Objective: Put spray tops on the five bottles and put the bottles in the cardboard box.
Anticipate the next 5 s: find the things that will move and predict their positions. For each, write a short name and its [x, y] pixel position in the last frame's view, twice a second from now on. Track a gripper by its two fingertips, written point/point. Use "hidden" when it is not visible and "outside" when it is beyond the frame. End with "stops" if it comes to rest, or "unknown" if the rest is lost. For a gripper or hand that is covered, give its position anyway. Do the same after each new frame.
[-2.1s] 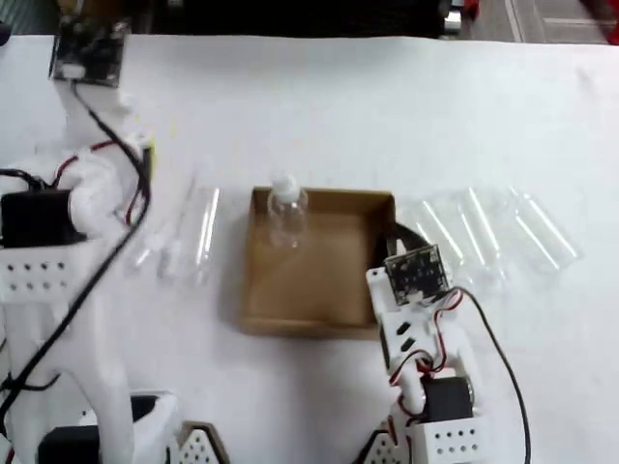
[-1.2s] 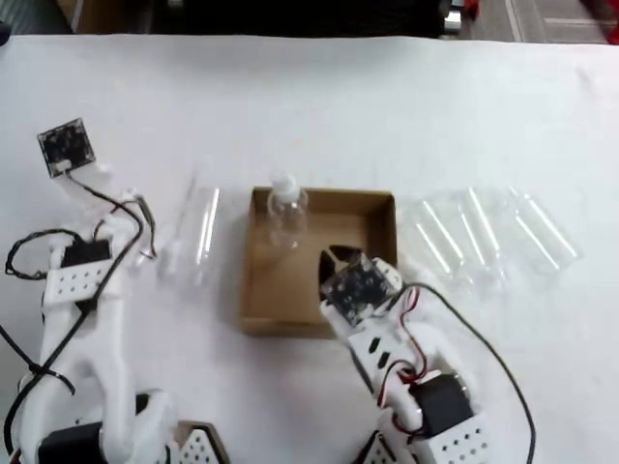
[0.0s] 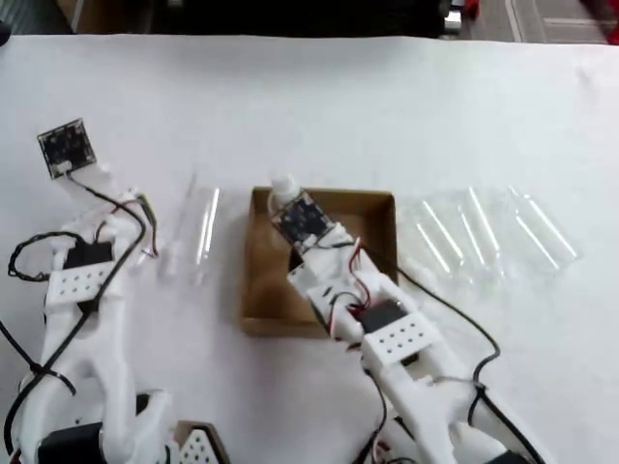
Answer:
right gripper: [294, 246]/[302, 240] [291, 240]/[299, 234] [290, 238]/[297, 232] [289, 236]/[296, 230] [308, 232]/[316, 227] [340, 228]/[350, 223] [513, 237]/[527, 236] [561, 203]/[595, 211] [499, 193]/[538, 186] [494, 200]/[533, 187] [497, 204]/[526, 190]

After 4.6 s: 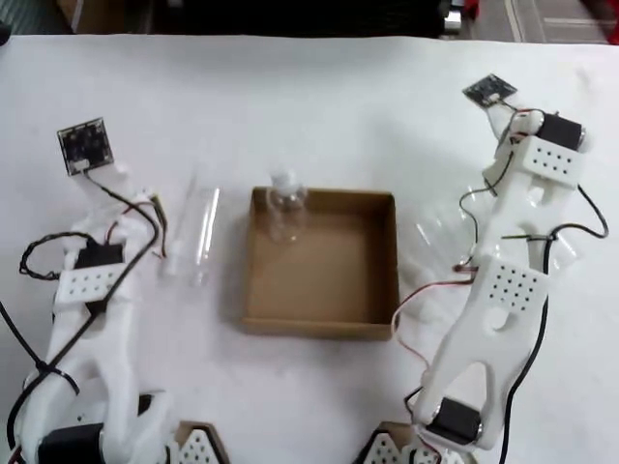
clear plastic bottle: [542, 230] [540, 230] [542, 227] [545, 222] hidden hidden hidden hidden [403, 190] [374, 187] [317, 204]
left gripper: [117, 220]/[153, 212] [117, 220]/[153, 212] [119, 220]/[154, 211] [119, 219]/[157, 209] [110, 216]/[159, 203] [97, 213]/[154, 199] [79, 210]/[140, 195] [88, 210]/[151, 200] [205, 226]/[260, 246] [290, 261]/[346, 303] [280, 253]/[352, 314]
right gripper: [493, 201]/[532, 188] [497, 205]/[524, 190] [503, 201]/[525, 187] [509, 193]/[530, 181] outside outside outside [439, 124]/[478, 116] [371, 118]/[404, 107] [339, 116]/[369, 105] [277, 139]/[304, 127]

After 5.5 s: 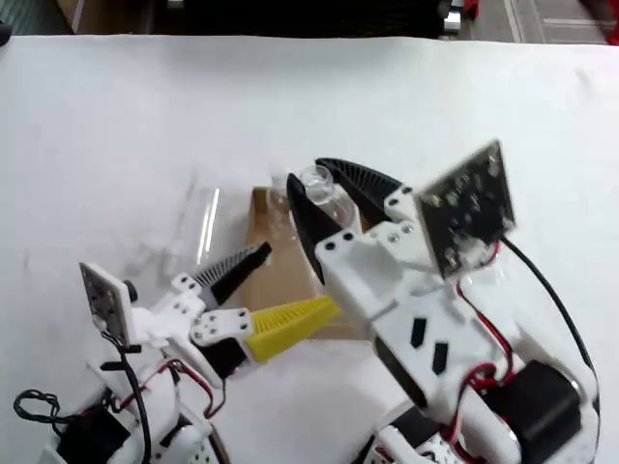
clear plastic bottle: [327, 220] [314, 232] [320, 223] [341, 199] [351, 187] [340, 194] [336, 202] [327, 206] [326, 209] stops
left gripper: [269, 245]/[340, 302] [259, 233]/[322, 282] [254, 231]/[324, 270] [200, 220]/[263, 229] [126, 201]/[163, 187] [84, 189]/[95, 180] [95, 186]/[106, 179] [107, 183]/[118, 178] stops
right gripper: [291, 174]/[317, 160] [290, 195]/[314, 180] [301, 187]/[326, 173] [325, 154]/[350, 144] [337, 136]/[361, 131] [326, 149]/[349, 145] [321, 162]/[343, 158] [311, 167]/[332, 162] [310, 170]/[332, 165] [307, 170]/[329, 165] [306, 170]/[327, 165]

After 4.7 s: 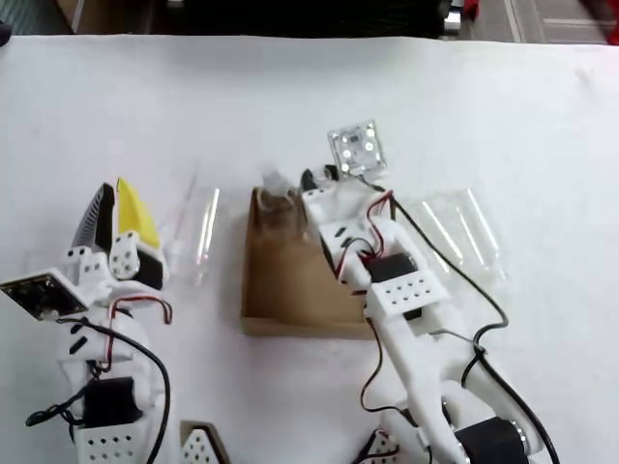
left gripper: [107, 183]/[120, 177] [108, 183]/[120, 177] [111, 182]/[123, 176] [113, 182]/[125, 176] [113, 182]/[125, 176] [113, 182]/[125, 176] [120, 181]/[131, 176] [123, 182]/[136, 177] [124, 182]/[136, 178] [124, 182]/[136, 178] [131, 181]/[144, 178]
right gripper: [307, 170]/[328, 165] [306, 169]/[327, 164] [306, 170]/[327, 165] [306, 171]/[329, 166] [308, 170]/[342, 163] [309, 168]/[354, 160] [313, 156]/[369, 147] [455, 157]/[515, 161] [465, 214]/[516, 213] [435, 259]/[472, 248] [422, 275]/[453, 259]

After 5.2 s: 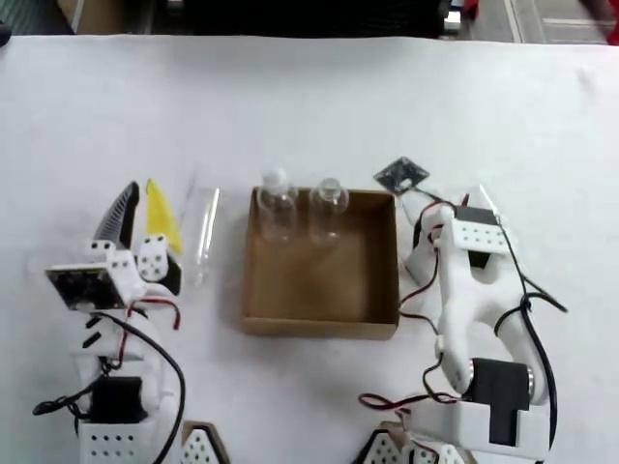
white spray top: hidden hidden hidden hidden hidden hidden [466, 133] [361, 124] [266, 142] [220, 185] [224, 214]
left gripper: [135, 181]/[150, 179] [138, 182]/[153, 179] [141, 183]/[155, 180] [141, 183]/[156, 180] [141, 183]/[156, 180] [149, 183]/[167, 181] [188, 186]/[223, 188] [202, 228]/[250, 236] [202, 243]/[256, 251] [200, 238]/[254, 244] [201, 225]/[253, 232]
right gripper: [422, 278]/[453, 261] [422, 277]/[451, 261] [422, 276]/[450, 261] [417, 281]/[441, 267] [420, 278]/[437, 265] [430, 242]/[451, 232] [444, 155]/[476, 153] [341, 128]/[375, 116] [249, 148]/[280, 128] [201, 194]/[229, 167] [205, 228]/[234, 198]

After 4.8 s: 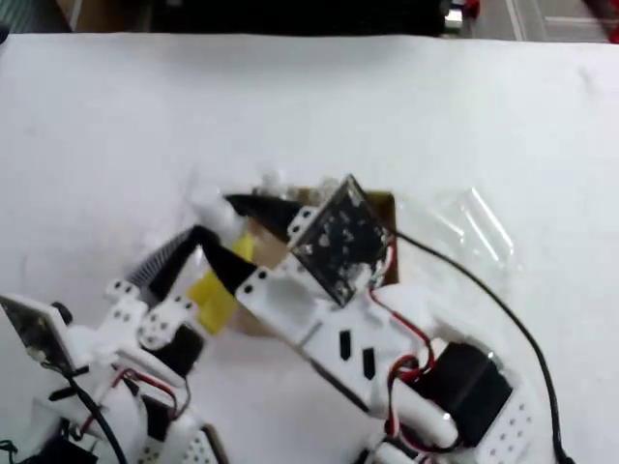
white spray top: [218, 214] [234, 216] [261, 187] [341, 106] [344, 120] [346, 134] [342, 156] [330, 170] [325, 173] stops
left gripper: [199, 227]/[251, 232] [203, 221]/[257, 231] [187, 215]/[236, 217] [75, 208]/[116, 186] [74, 199]/[113, 176] [73, 189]/[111, 167] stops
right gripper: [198, 227]/[224, 196] [215, 230]/[250, 200] [237, 194]/[277, 169] [323, 103]/[358, 97] [326, 118]/[359, 112] [328, 132]/[360, 127] [327, 156]/[355, 150] [314, 170]/[342, 163] [310, 174]/[337, 167] stops

